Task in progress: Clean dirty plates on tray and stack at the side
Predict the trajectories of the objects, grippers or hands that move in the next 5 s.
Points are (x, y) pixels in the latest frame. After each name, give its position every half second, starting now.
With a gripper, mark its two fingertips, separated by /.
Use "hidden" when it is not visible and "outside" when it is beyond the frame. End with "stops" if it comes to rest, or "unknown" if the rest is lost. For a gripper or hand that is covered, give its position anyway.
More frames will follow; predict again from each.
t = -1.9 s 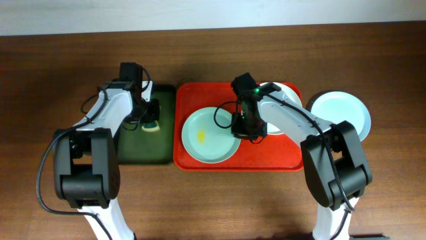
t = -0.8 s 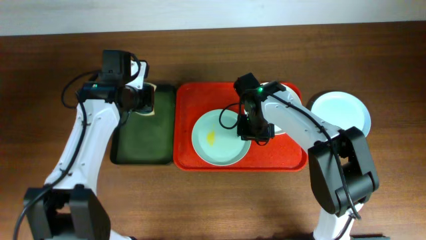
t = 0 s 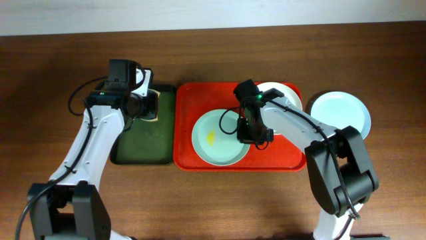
green and yellow sponge: (151, 105) (152, 106) (152, 109) (164, 116) (189, 125) (199, 129) (203, 130) (204, 129) (204, 132) (204, 136) (178, 135)
pale green plate: (221, 137) (212, 133) (218, 137) (214, 135) stops
robot's left gripper: (149, 105)/(149, 105) (150, 105)/(150, 105) (150, 105)/(150, 105) (157, 112)/(157, 112) (197, 122)/(197, 122) (201, 129)/(201, 129) (198, 116)/(198, 116) (202, 126)/(202, 126) (199, 117)/(199, 117) (207, 135)/(207, 135) (159, 113)/(159, 113)
robot's right gripper: (250, 142)/(252, 142) (241, 137)/(241, 137) (248, 145)/(248, 145) (243, 141)/(244, 141) stops

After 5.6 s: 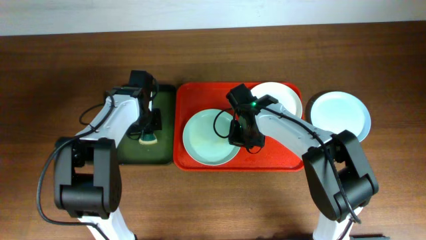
green and yellow sponge: (148, 134) (144, 134) stops
pale green plate: (212, 137) (214, 139) (216, 141) (198, 116) (178, 89) (157, 62) (156, 57) (161, 58) (184, 81) (264, 85) (360, 110)
robot's left gripper: (149, 129)/(149, 129) (139, 130)/(139, 130) stops
robot's right gripper: (241, 145)/(242, 145) (242, 147)/(243, 147) (245, 147)/(245, 147) (230, 103)/(230, 103) (198, 93)/(198, 93) (189, 52)/(189, 52) (176, 52)/(176, 52) (175, 53)/(175, 53) (211, 74)/(211, 74) (298, 88)/(298, 88) (390, 124)/(390, 124)

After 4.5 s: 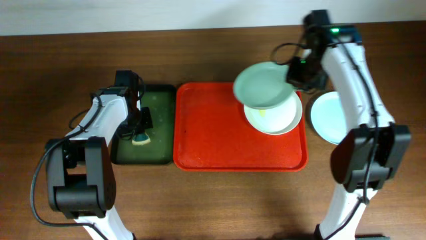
green and yellow sponge: (141, 135) (141, 135) (142, 135) (142, 135) (142, 135) (142, 135) (142, 135) (142, 135) (144, 134) (151, 132) (152, 132)
pale green plate: (264, 85) (360, 110) (342, 118) stops
white plate: (273, 108) (273, 108) (273, 108) (273, 108) (273, 108) (273, 108) (260, 113) (247, 118) (236, 121) stops
robot's left gripper: (140, 130)/(140, 130) (141, 130)/(141, 130) (142, 130)/(142, 130) (142, 130)/(142, 130) (142, 130)/(142, 130) (142, 129)/(142, 129) (142, 129)/(142, 129) (142, 129)/(142, 129) (146, 128)/(146, 128) (154, 127)/(154, 127) (154, 127)/(154, 127)
robot's right gripper: (298, 88)/(298, 88) (390, 124)/(390, 124) (365, 129)/(373, 136) (310, 116)/(331, 123) (271, 118)/(290, 120) (245, 121)/(261, 119) (241, 120)/(248, 118) (204, 127)/(212, 127) (262, 114)/(273, 115) (267, 125)/(278, 127) (265, 121)/(270, 122)

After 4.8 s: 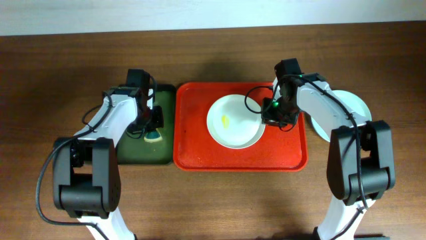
green and yellow sponge: (152, 132) (152, 132) (152, 132) (152, 132) (147, 117) (145, 109) (159, 114) (180, 119) (193, 127) (202, 135) (207, 134)
white plate: (236, 121) (235, 121) (229, 125) (221, 131) (218, 138) (216, 138) stops
robot's left gripper: (154, 127)/(154, 127) (154, 127)/(154, 127) (154, 127)/(154, 127) (154, 127)/(154, 127) (153, 124)/(153, 124) (147, 108)/(147, 108) (145, 113)/(145, 113) (174, 115)/(174, 115) (198, 125)/(198, 125) (202, 133)/(202, 133) (204, 125)/(204, 125)
robot's right gripper: (264, 122)/(269, 123) (260, 121)/(265, 121) (262, 124)/(268, 124) (248, 137)/(248, 137) (250, 143)/(250, 143) (246, 146)/(246, 146) (241, 146)/(241, 146) stops

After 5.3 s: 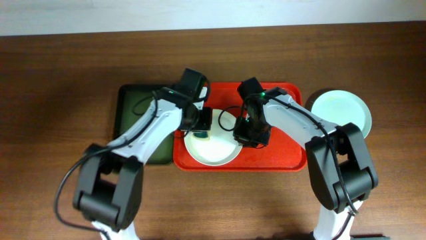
green and yellow sponge: (201, 129) (210, 136) (215, 138) (210, 138) (181, 135) (150, 132) (150, 131) (150, 131) (150, 131) (150, 131) hidden
white plate: (213, 137) (214, 137) (214, 137) (214, 137) (214, 137) (214, 137) (215, 138) (206, 134) (180, 121) (154, 108) (154, 103)
robot's left gripper: (205, 125)/(205, 125) (216, 134)/(216, 134) (199, 126)/(199, 126) (215, 139)/(215, 139) (152, 115)/(152, 115) (130, 118)/(159, 113) (76, 104)/(108, 87) stops
robot's right gripper: (241, 145)/(243, 145) (243, 145)/(243, 145) (243, 145)/(243, 145) (243, 145)/(243, 145) (243, 145)/(243, 145) (243, 145)/(243, 145) (242, 144)/(244, 145) (244, 118)/(244, 118) (192, 107)/(192, 107) (184, 105)/(184, 105) (173, 102)/(173, 102)

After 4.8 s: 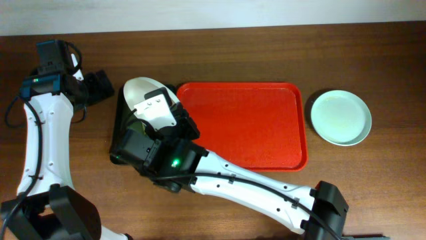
white plate: (152, 105) (156, 99) (159, 97) (203, 88) (257, 88) (334, 111) (342, 116) stops
robot's right gripper: (178, 105)/(178, 105) (174, 102)/(174, 102) (173, 100)/(173, 100) (199, 92)/(199, 92) (304, 91)/(304, 91) (377, 124)/(377, 124) (364, 126)/(381, 141) (299, 139)/(324, 147) (294, 128)/(323, 127) (298, 118)/(328, 116) (335, 115)/(384, 108)

